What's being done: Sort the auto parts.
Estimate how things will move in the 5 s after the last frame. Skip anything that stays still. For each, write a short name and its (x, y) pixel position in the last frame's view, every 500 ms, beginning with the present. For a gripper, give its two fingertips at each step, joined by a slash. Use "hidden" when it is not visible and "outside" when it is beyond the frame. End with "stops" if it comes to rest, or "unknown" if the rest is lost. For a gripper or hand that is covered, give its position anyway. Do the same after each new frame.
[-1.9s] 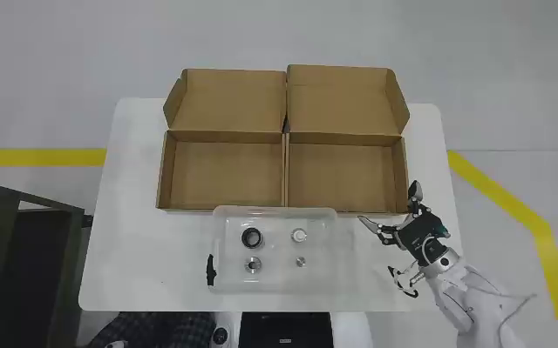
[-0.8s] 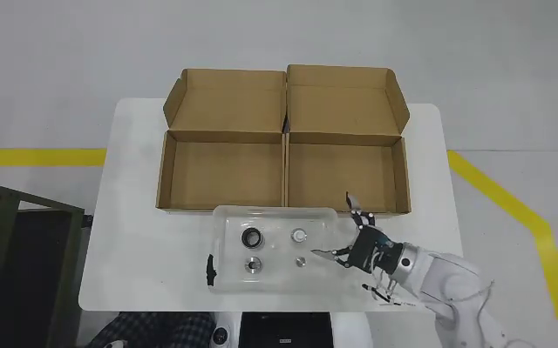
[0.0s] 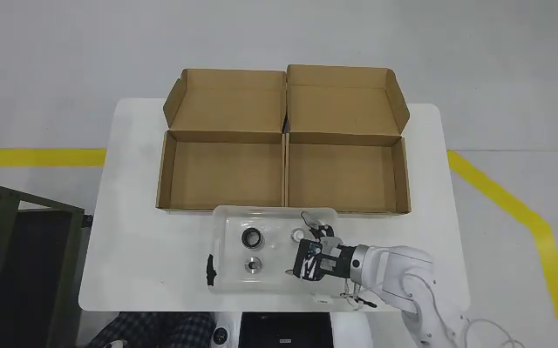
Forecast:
white spray bottle: (299, 236) (299, 236) (299, 236) (295, 240) (300, 223) (316, 201) (322, 180) (317, 162) (314, 154) (308, 158) (308, 158)
robot's right gripper: (287, 276)/(301, 216) (288, 266)/(301, 220) (289, 249)/(296, 227) (282, 250)/(286, 232) (283, 238)/(288, 217) (308, 207)/(314, 186) (314, 200)/(321, 178) (305, 170)/(315, 153) (303, 158)/(313, 145) (299, 160)/(308, 149) (292, 170)/(318, 139)

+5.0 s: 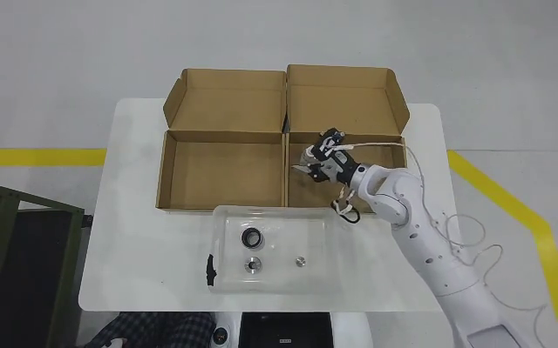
small silver-capped jar: (300, 262) (300, 262) (300, 262) hidden hidden hidden hidden hidden (289, 238) (308, 207) (314, 197)
robot's right gripper: (292, 170)/(318, 139) (295, 200)/(326, 147) (290, 260)/(306, 196) (295, 278)/(305, 216) (296, 284)/(303, 224) (298, 280)/(301, 232) (298, 271)/(299, 244) (294, 262)/(294, 255) (285, 242)/(287, 235) (299, 212)/(302, 204) (305, 202)/(309, 193)

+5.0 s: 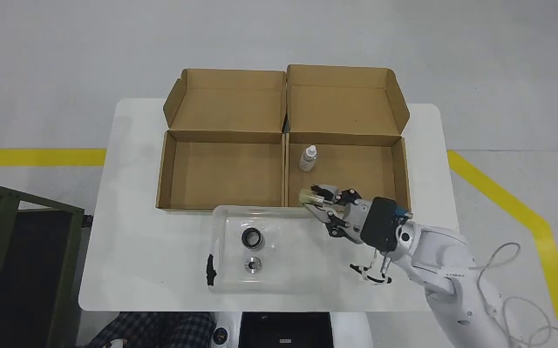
small silver-capped jar: (314, 197) (322, 183) (336, 169) hidden hidden hidden hidden hidden (328, 169) stops
robot's right gripper: (305, 202)/(309, 193) (312, 186)/(316, 179) (325, 170)/(329, 164) (328, 168)/(331, 163) (327, 173)/(330, 168) (319, 178)/(328, 162) (318, 178)/(331, 157) (294, 211)/(305, 182) (268, 238)/(274, 207) (258, 249)/(262, 218) (251, 251)/(255, 222)

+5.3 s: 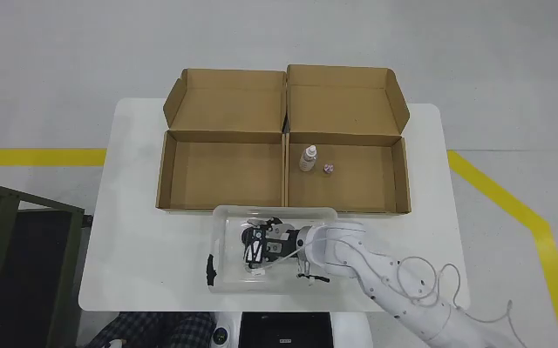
black-rimmed metal cylinder: (252, 238) (249, 238) (245, 237) (246, 235) (261, 217) (264, 203) (262, 191) (260, 180) (259, 172) (258, 163) (258, 158)
robot's right gripper: (248, 254)/(252, 221) (244, 258)/(248, 219) (239, 250)/(242, 228) (240, 248)/(243, 223) (253, 233)/(258, 206) (274, 212)/(281, 186) (266, 203)/(274, 178) (245, 186)/(254, 164) (239, 168)/(250, 149) (243, 161)/(253, 143) (247, 163)/(257, 147)

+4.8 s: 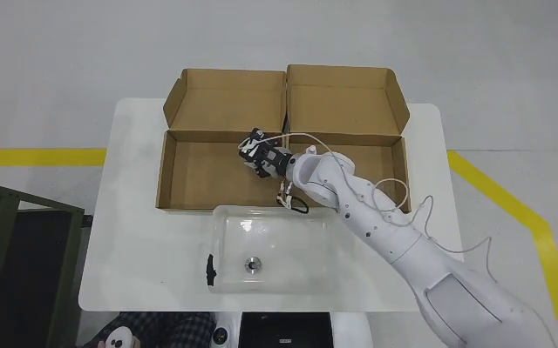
silver metal bushing: (253, 264) (253, 264) (253, 264) (253, 264) (253, 264) (253, 264) (253, 264) hidden hidden (243, 258) (239, 241)
robot's right gripper: (245, 163)/(255, 146) (242, 170)/(262, 138) (230, 185)/(254, 133) (231, 216)/(249, 156) (238, 254)/(248, 191) (249, 279)/(251, 216) (258, 282)/(258, 223) (257, 283)/(255, 233) (246, 269)/(245, 254) (237, 267)/(237, 251) (233, 251)/(235, 233)

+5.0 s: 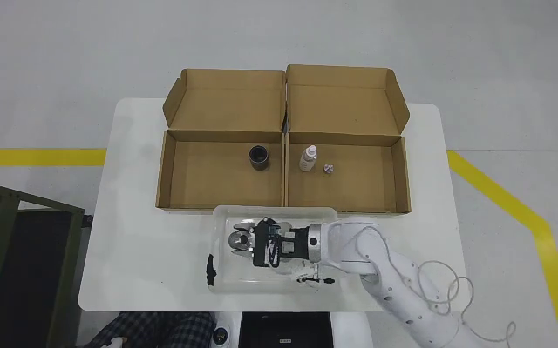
silver metal bushing: (239, 241) (250, 222) (254, 214) (258, 206) (251, 189) (255, 176) hidden hidden hidden hidden hidden
robot's right gripper: (233, 251)/(235, 233) (242, 232)/(246, 213) (250, 225)/(254, 205) (250, 216)/(255, 198) (244, 197)/(249, 181) (246, 178)/(251, 164) (245, 185)/(249, 172) (247, 186)/(251, 174) (248, 190)/(252, 175) (244, 190)/(248, 171) (242, 187)/(248, 165)

